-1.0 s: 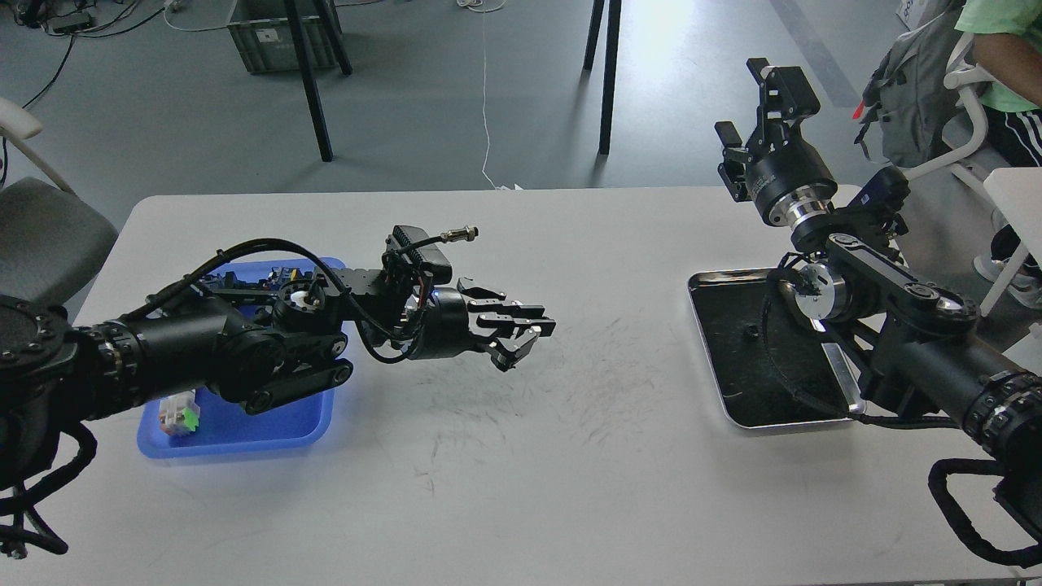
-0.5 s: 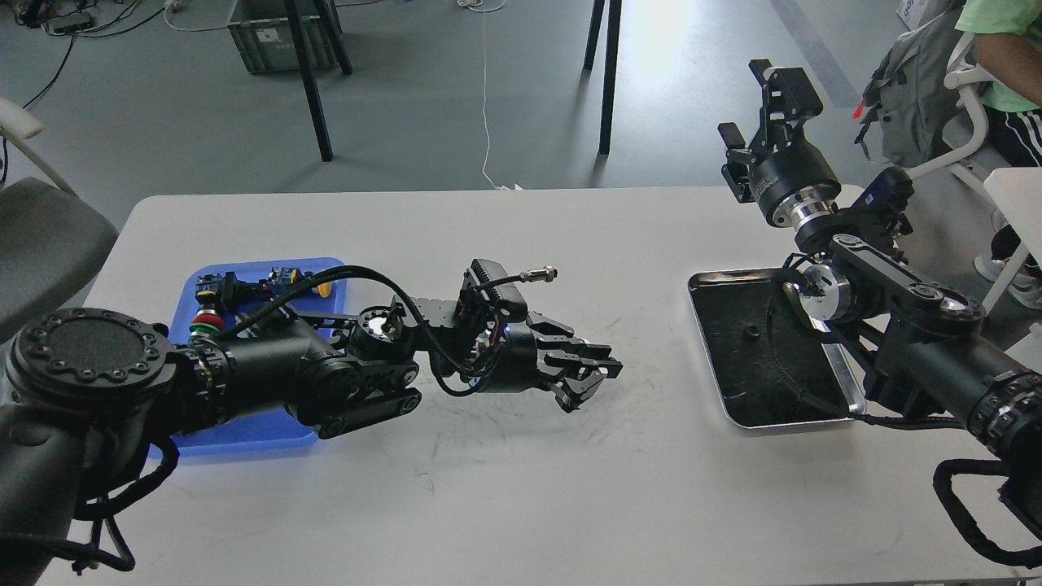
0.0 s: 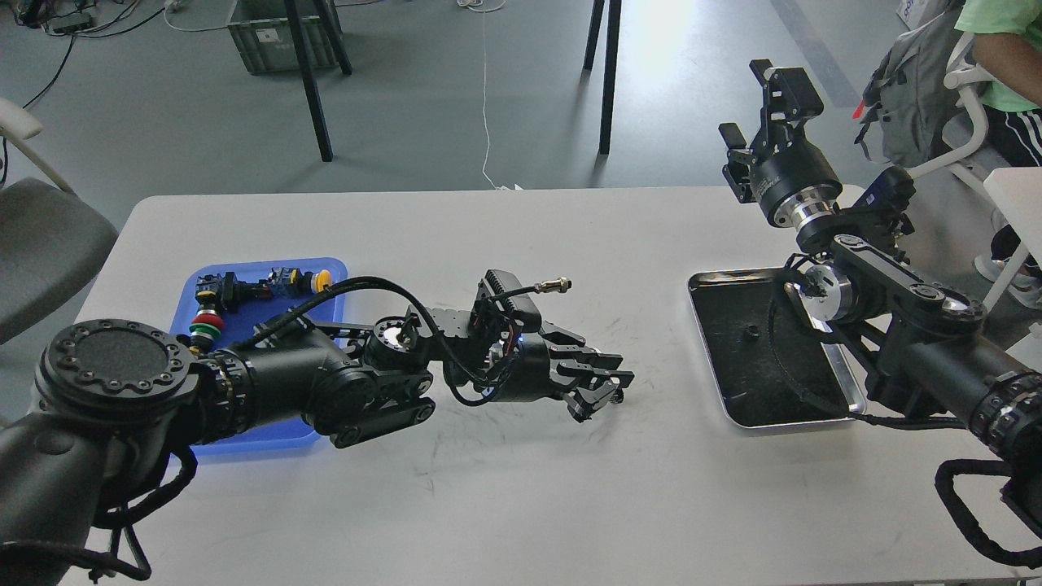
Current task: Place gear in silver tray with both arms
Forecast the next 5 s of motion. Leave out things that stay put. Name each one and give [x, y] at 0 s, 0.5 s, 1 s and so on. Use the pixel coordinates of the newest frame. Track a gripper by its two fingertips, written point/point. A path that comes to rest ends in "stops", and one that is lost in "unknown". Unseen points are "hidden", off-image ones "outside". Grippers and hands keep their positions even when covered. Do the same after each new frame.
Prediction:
robot's left gripper: [632, 381]/[619, 363] [600, 337]/[571, 309] [447, 128]/[403, 134] [316, 70]/[292, 111] [262, 52]/[259, 109] [237, 45]/[251, 110] [221, 47]/[239, 113] [214, 43]/[236, 110] [209, 53]/[231, 119] [208, 54]/[230, 120] [208, 70]/[229, 134]
robot's right gripper: [756, 65]/[726, 123] [739, 73]/[714, 131] [751, 47]/[731, 109] [661, 92]/[674, 143] [631, 228]/[674, 224] [578, 346]/[612, 307] [590, 390]/[613, 341] [588, 406]/[606, 360] [600, 406]/[612, 372] [605, 395]/[610, 381] [609, 382]/[610, 381]

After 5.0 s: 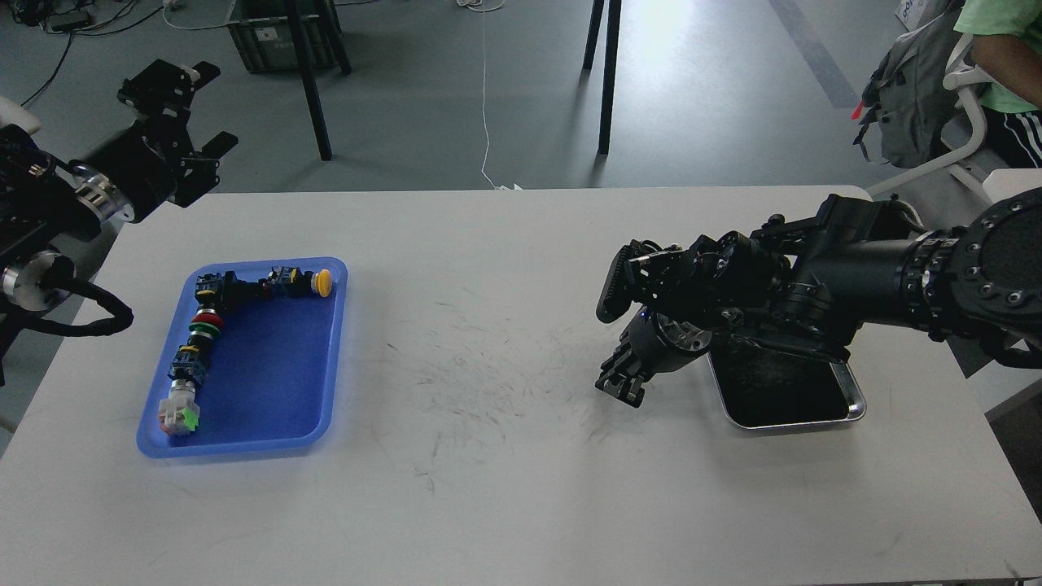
robot's left gripper: [209, 70]/[229, 134] [220, 75]/[240, 139] [220, 82]/[239, 145] [220, 82]/[239, 145] [219, 83]/[239, 146] [188, 63]/[215, 129] [191, 59]/[222, 125] [223, 62]/[254, 127] [243, 65]/[274, 129] [229, 51]/[269, 114] [241, 61]/[285, 122]
robot's right gripper: [610, 381]/[610, 380] [706, 332]/[706, 331] [781, 340]/[781, 339] [791, 365]/[792, 364] [786, 375]/[796, 355] [765, 362]/[783, 330] [694, 301]/[727, 273] [632, 151]/[666, 167] [697, 35]/[691, 96] [681, 40]/[662, 106] [710, 38]/[669, 104]

